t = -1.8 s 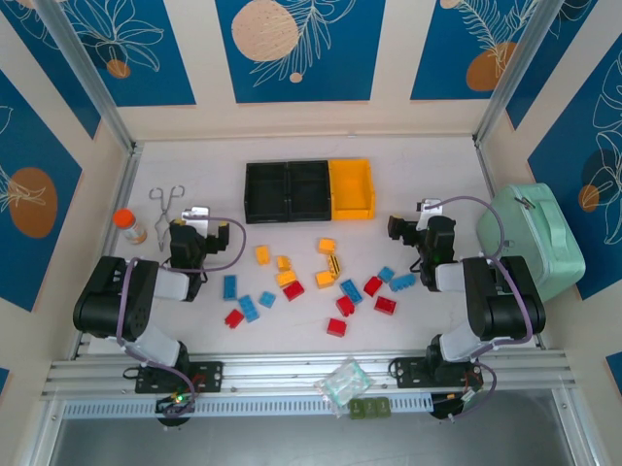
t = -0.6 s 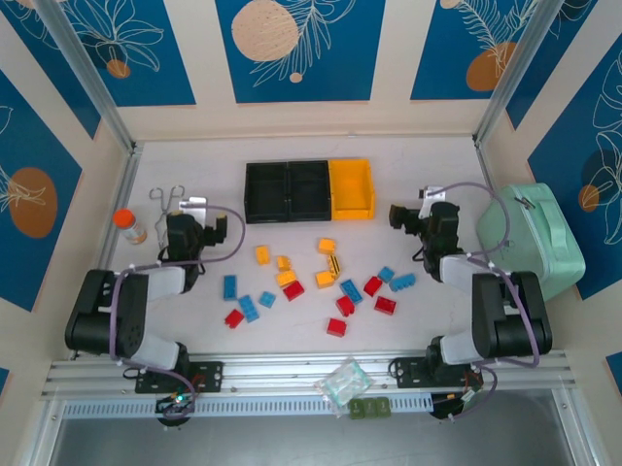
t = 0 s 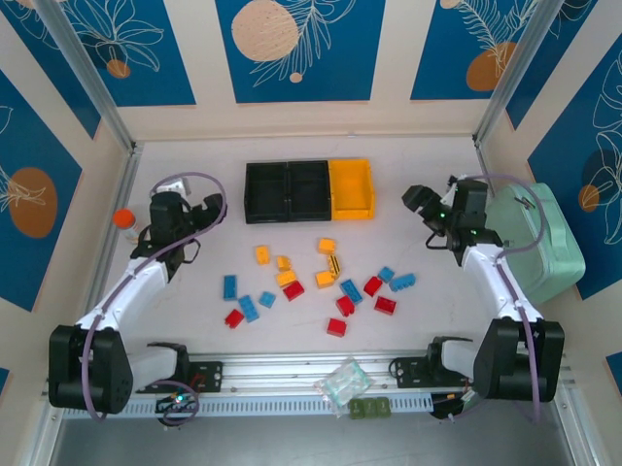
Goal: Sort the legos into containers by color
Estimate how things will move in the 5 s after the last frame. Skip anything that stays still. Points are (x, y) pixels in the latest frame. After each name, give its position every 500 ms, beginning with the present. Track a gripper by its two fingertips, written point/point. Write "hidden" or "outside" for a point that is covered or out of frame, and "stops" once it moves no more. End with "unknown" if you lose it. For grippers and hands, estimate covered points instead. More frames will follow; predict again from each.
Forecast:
long blue brick: (402, 282) (402, 282) (402, 282) (388, 256) (374, 230) (360, 204) (351, 192) (354, 198) stops
robot's left gripper: (190, 210)/(217, 199) (240, 255)/(258, 250) (262, 277)/(281, 275) (267, 277)/(286, 275) (268, 276)/(287, 273) (266, 273)/(285, 269) (261, 278)/(280, 274) (259, 279)/(279, 274) (256, 279)/(276, 274) (267, 276)/(287, 275) (283, 278)/(303, 281)
robot's right gripper: (408, 195)/(426, 211) (390, 247)/(410, 259) (402, 276)/(420, 290) (406, 277)/(416, 286) (408, 261)/(412, 264) (364, 197)/(368, 199) (353, 185)/(357, 185) (351, 187)/(362, 187) (355, 191)/(368, 192) (364, 241)/(385, 244) (368, 275)/(388, 282)

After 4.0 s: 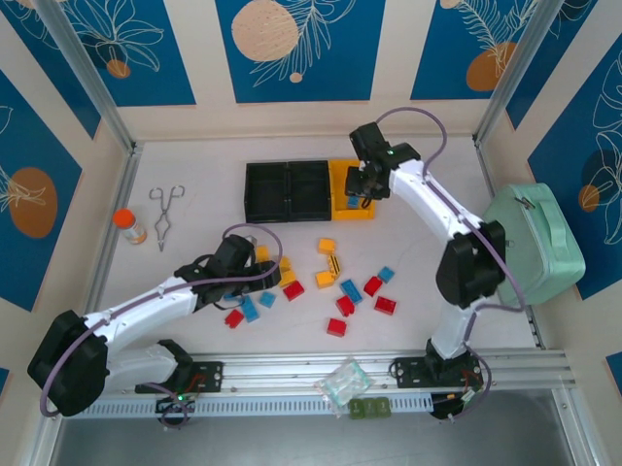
red brick: (373, 285) (373, 285) (372, 285) (370, 281) (357, 259) (338, 233) (317, 211) (312, 203) stops
robot's left gripper: (256, 279)/(276, 274) (266, 276)/(287, 275) (283, 278)/(303, 281) (282, 278)/(302, 281) (273, 276)/(295, 278) (247, 268)/(270, 265) (234, 268)/(256, 261) (234, 272)/(255, 266) (232, 276)/(253, 269) (228, 281)/(250, 274) (216, 288)/(239, 282)
robot's right gripper: (355, 191)/(368, 192) (364, 240)/(384, 243) (368, 275)/(388, 282) (367, 280)/(381, 285) (362, 266)/(372, 269) (334, 226)/(344, 228) (313, 203)/(322, 204) (310, 196)/(319, 197) (307, 192)/(321, 194) (314, 198)/(329, 199) (319, 238)/(334, 239)

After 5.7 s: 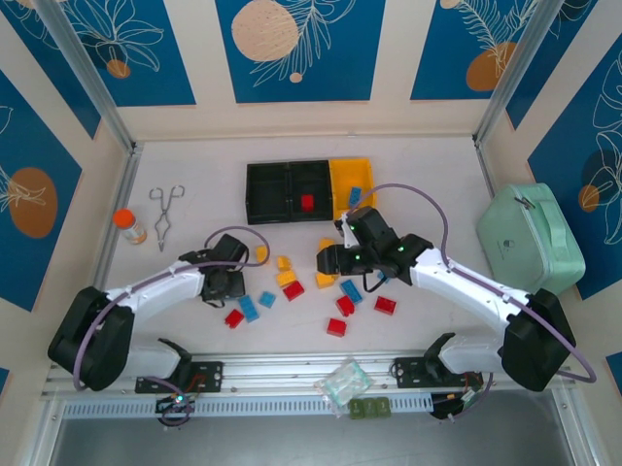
long blue brick: (229, 287) hidden hidden hidden hidden hidden (358, 192) stops
yellow brick with black stripes: (333, 265) (333, 265) (333, 265) (333, 265) (333, 265) (333, 265) (333, 265) (335, 266) (337, 268) (337, 267) (325, 255)
robot's left gripper: (216, 291)/(235, 287) (230, 271)/(238, 270) (285, 233)/(292, 233) (334, 201)/(341, 202) (352, 188)/(360, 189) (352, 187)/(366, 190) (337, 192)/(353, 196) (279, 243)/(297, 246) (246, 269)/(265, 269) (242, 277)/(261, 275) (243, 277)/(261, 275)
robot's right gripper: (321, 264)/(336, 263) (321, 264)/(336, 263) (365, 260)/(380, 265) (375, 270)/(389, 277) (376, 271)/(390, 278) (378, 271)/(392, 279) (374, 271)/(389, 278) (351, 266)/(367, 270) (327, 259)/(344, 260) (331, 261)/(339, 261) (332, 255)/(337, 254)

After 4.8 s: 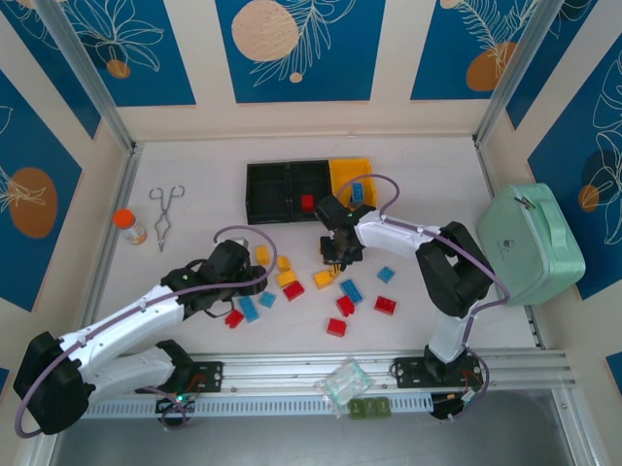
yellow brick with black stripes: (336, 266) (308, 239) (280, 213) (269, 200) (272, 194) stops
small blue brick: (386, 275) hidden hidden hidden (386, 275) (386, 275) (386, 275) (386, 275) (384, 272) (366, 228) (354, 203)
robot's left gripper: (242, 278)/(261, 276) (236, 282)/(255, 278) (223, 293)/(240, 287) (221, 297)/(238, 290) (221, 298)/(239, 291) (230, 289)/(249, 284) (247, 283)/(266, 279) (251, 282)/(270, 278) (250, 283)/(269, 279) (253, 284)/(272, 280) (256, 283)/(275, 279)
robot's right gripper: (333, 260)/(339, 260) (315, 226)/(320, 225) (275, 201)/(280, 201) (268, 194)/(273, 194) (266, 190)/(277, 190) (294, 200)/(308, 200) (358, 247)/(381, 252) (373, 265)/(396, 275) (382, 273)/(391, 277) (366, 226)/(374, 230) (349, 199)/(357, 201)

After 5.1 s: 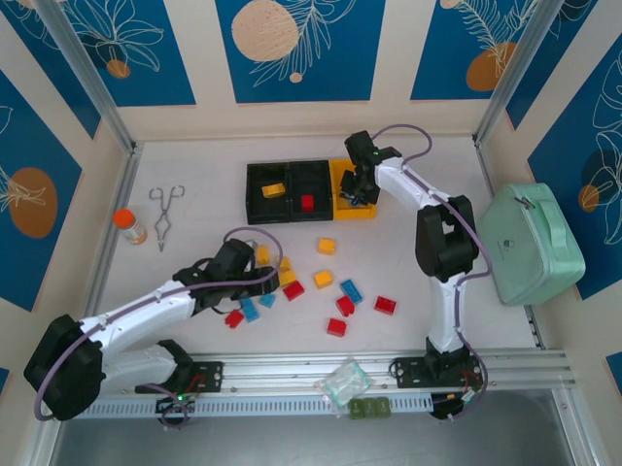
red brick: (234, 318) (234, 318) (234, 318) (234, 318) (234, 318) (234, 318) (239, 315) (246, 313) (251, 311) (258, 309) (253, 312)
long blue brick: (249, 309) (249, 309) (249, 309) (249, 309) (249, 309) (249, 309) (254, 306) (261, 301) (270, 295) stops
small blue brick: (267, 299) (267, 299) (267, 299) (267, 299) (267, 299) (267, 299) (268, 298) (273, 294) (280, 289) (285, 285) (285, 285)
robot's left gripper: (256, 283)/(275, 280) (258, 282)/(277, 279) (258, 282)/(277, 279) (250, 285)/(270, 281) (225, 298)/(247, 294) (210, 321)/(230, 312) (220, 320)/(241, 311) (231, 314)/(252, 305) (239, 311)/(263, 302) (249, 305)/(268, 298) (240, 313)/(260, 306)
robot's right gripper: (349, 198)/(357, 200) (344, 193)/(355, 196) (344, 194)/(358, 199) (345, 204)/(359, 208) (345, 238)/(361, 241) (344, 247)/(359, 250) (343, 248)/(359, 252) stops

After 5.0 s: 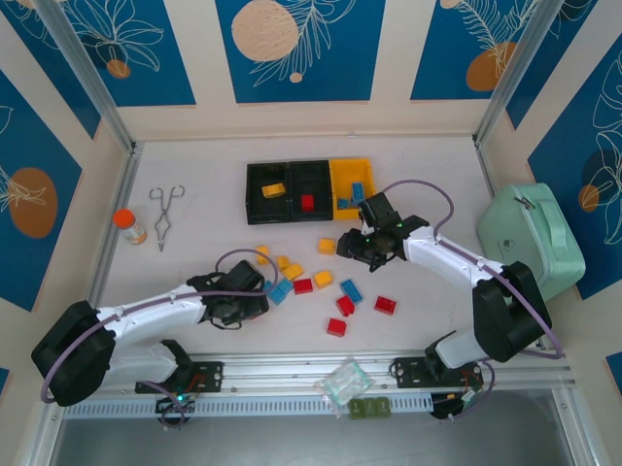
red brick: (253, 312) hidden hidden hidden hidden hidden (310, 204) hidden hidden hidden hidden
robot's left gripper: (240, 313)/(260, 306) (244, 312)/(256, 309) (244, 295)/(257, 293) (274, 245)/(286, 245) (304, 206)/(316, 207) (307, 201)/(323, 202) (303, 200)/(322, 201) (307, 236)/(329, 240) (314, 242)/(337, 248) (320, 241)/(334, 245) (316, 237)/(327, 240)
robot's right gripper: (343, 252)/(358, 256) (342, 253)/(357, 258) (344, 252)/(359, 256) (350, 254)/(365, 259) (356, 263)/(371, 269) (359, 264)/(374, 270) (359, 265)/(374, 271) (363, 260)/(382, 266) (371, 270)/(390, 277) stops

